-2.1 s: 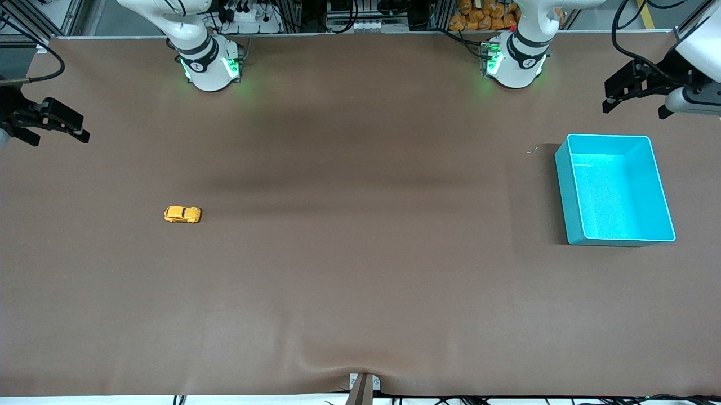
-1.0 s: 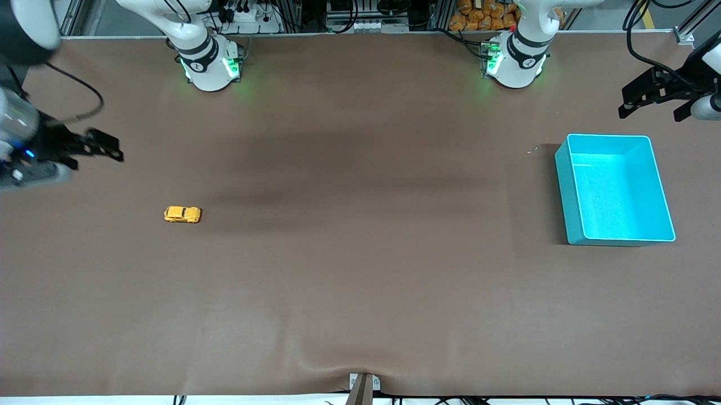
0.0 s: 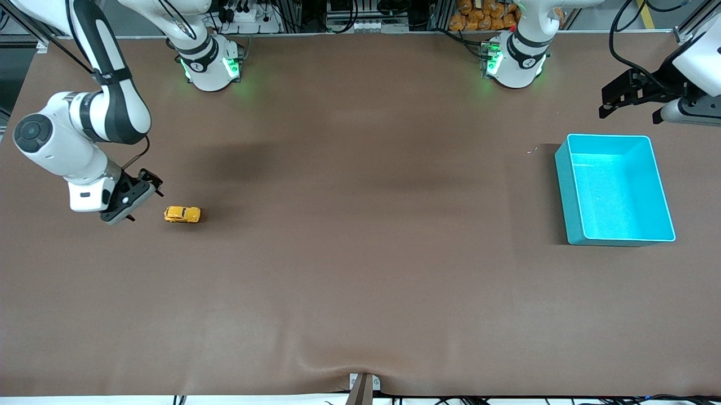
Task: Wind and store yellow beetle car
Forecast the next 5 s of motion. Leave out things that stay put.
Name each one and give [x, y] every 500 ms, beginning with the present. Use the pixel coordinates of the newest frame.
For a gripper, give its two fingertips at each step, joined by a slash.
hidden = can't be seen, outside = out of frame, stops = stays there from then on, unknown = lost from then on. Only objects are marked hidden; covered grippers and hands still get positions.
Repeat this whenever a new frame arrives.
yellow beetle toy car: [182, 214] [182, 214] [182, 214] [182, 214] [182, 214] [182, 214] [178, 215] [167, 215] [154, 215] [137, 215] [122, 215]
robot's right gripper: [133, 218]/[160, 195] [154, 225]/[168, 198] [170, 229]/[178, 203] [175, 227]/[181, 205] [181, 221]/[183, 207] [181, 220]/[182, 208] [176, 220]/[177, 208] [164, 220]/[165, 208] [153, 220]/[154, 208] [132, 220]/[135, 208] [119, 220]/[121, 208]

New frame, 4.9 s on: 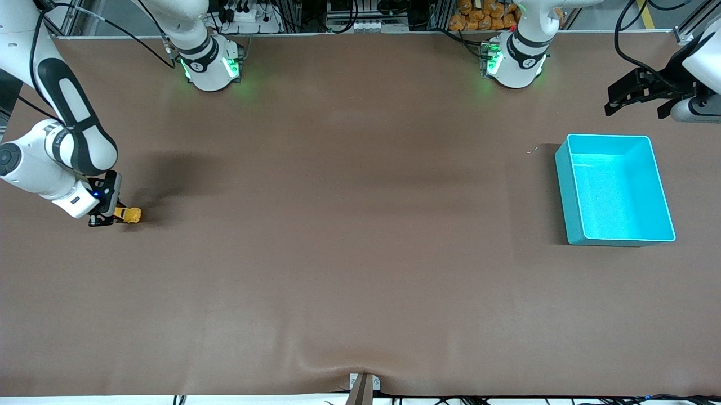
yellow beetle toy car: [124, 215] [115, 215] [116, 214] [160, 211] [298, 198] [482, 166] [535, 153] stops
robot's left gripper: [610, 109]/[658, 111] [610, 109]/[658, 111] [610, 109]/[658, 111] [610, 109]/[658, 111] [610, 109]/[658, 111] [610, 110]/[658, 112] [606, 111]/[653, 113] [591, 116]/[635, 113] [564, 115]/[600, 102] [561, 120]/[590, 99] [573, 127]/[593, 102]
robot's right gripper: [120, 220]/[123, 208] [112, 220]/[115, 208] [110, 231]/[113, 206] [98, 235]/[101, 206] [92, 230]/[96, 202] [90, 229]/[95, 200] [90, 228]/[95, 200] [87, 234]/[93, 205] [75, 255]/[87, 222] [79, 263]/[98, 229] [77, 255]/[107, 224]

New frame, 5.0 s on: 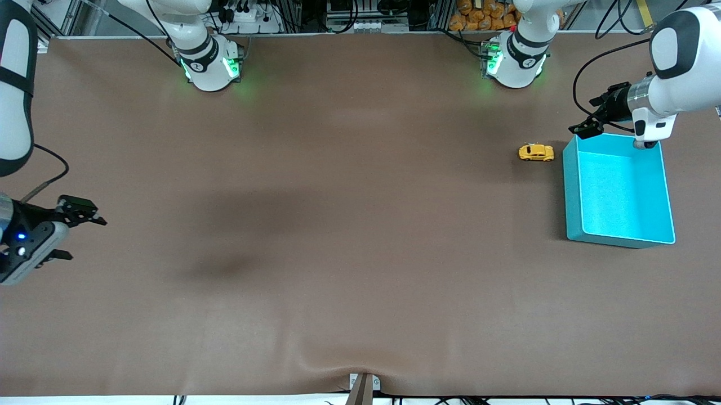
yellow beetle toy car: [536, 152] [536, 152] [536, 152] [536, 152] [536, 152] [536, 153] [531, 157] [519, 164] [543, 173] [599, 176] [635, 177]
robot's left gripper: [573, 128]/[592, 103] [567, 139]/[578, 112] [554, 153]/[561, 125] [547, 155]/[552, 129] [533, 163]/[538, 139] [532, 165]/[536, 143] [530, 164]/[532, 150] [514, 171]/[517, 157] [532, 179]/[537, 165] [592, 180]/[601, 167] [627, 173]/[642, 166]
robot's right gripper: [73, 255]/[104, 223] [49, 248]/[88, 222] [35, 226]/[82, 217] [42, 221]/[87, 221] stops

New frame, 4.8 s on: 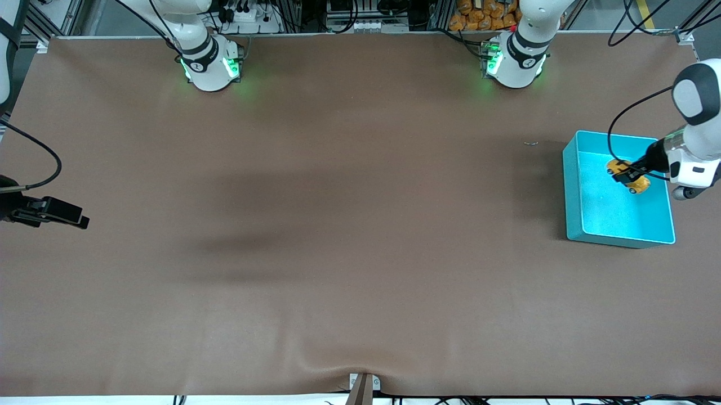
yellow beetle toy car: [627, 175] [643, 179] [632, 187] [621, 196] [616, 199] [613, 200] stops
robot's left gripper: [616, 177]/[629, 167] [632, 175]/[649, 171] [618, 179]/[635, 178] [609, 191]/[625, 191] [605, 194]/[621, 194] [600, 195]/[625, 195] [603, 196]/[633, 197] [616, 191]/[649, 191] [623, 184]/[660, 181] [632, 183]/[675, 180] [638, 170]/[685, 167]
robot's right gripper: [42, 222]/[85, 224] [43, 222]/[86, 223] [43, 222]/[86, 223] [43, 222]/[86, 223] [43, 222]/[86, 223] [43, 222]/[86, 224] [44, 223]/[87, 224] [44, 223]/[87, 224] [42, 220]/[86, 221] [29, 184]/[75, 185] [43, 148]/[87, 148]

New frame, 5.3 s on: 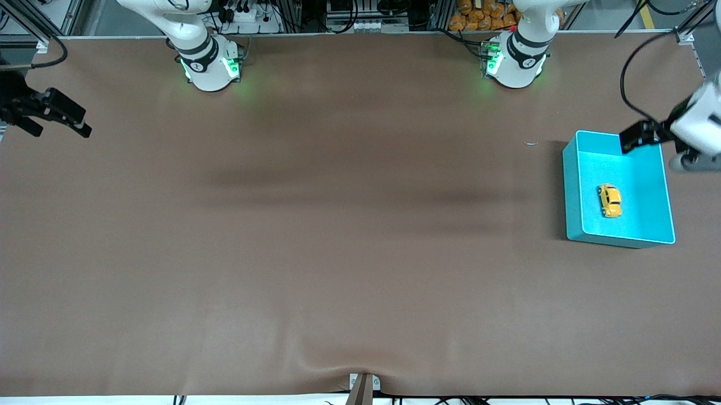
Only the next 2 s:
robot's left gripper: [627, 148]/[676, 146] [602, 116]/[651, 118] [595, 117]/[643, 119] [595, 123]/[642, 125] [594, 128]/[641, 129]

